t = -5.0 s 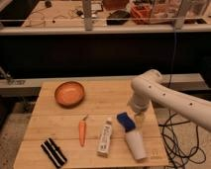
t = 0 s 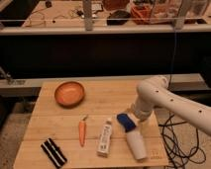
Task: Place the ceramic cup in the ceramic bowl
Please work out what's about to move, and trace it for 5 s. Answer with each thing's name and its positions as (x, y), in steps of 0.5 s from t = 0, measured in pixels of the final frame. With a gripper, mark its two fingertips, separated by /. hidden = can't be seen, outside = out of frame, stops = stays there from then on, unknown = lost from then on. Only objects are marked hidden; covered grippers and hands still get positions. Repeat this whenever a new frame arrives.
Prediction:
robot's right gripper: (143, 134)/(127, 114) (145, 136)/(128, 116) (144, 137)/(127, 118) (144, 139)/(126, 119) (143, 140)/(125, 122) (140, 138)/(127, 125) (144, 141)/(125, 122) (141, 134)/(128, 121) (145, 140)/(125, 122) (141, 131)/(129, 120) (145, 139)/(125, 121)

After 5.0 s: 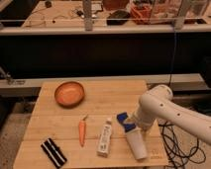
robot's right gripper: (145, 139)/(125, 121) (142, 136)/(128, 124) (146, 142)/(126, 124) (143, 135)/(129, 124) (146, 140)/(126, 123) (143, 139)/(129, 128) (148, 139)/(128, 123) (143, 136)/(131, 127) (148, 139)/(127, 123) (144, 136)/(132, 127) (148, 140)/(128, 125)

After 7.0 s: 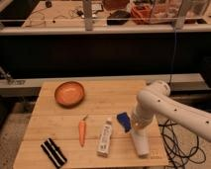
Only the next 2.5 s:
robot's right gripper: (140, 131)/(131, 126) (145, 131)/(127, 120) (148, 133)/(129, 115) (150, 137)/(133, 118) (152, 143)/(136, 124) (145, 143)/(136, 133)

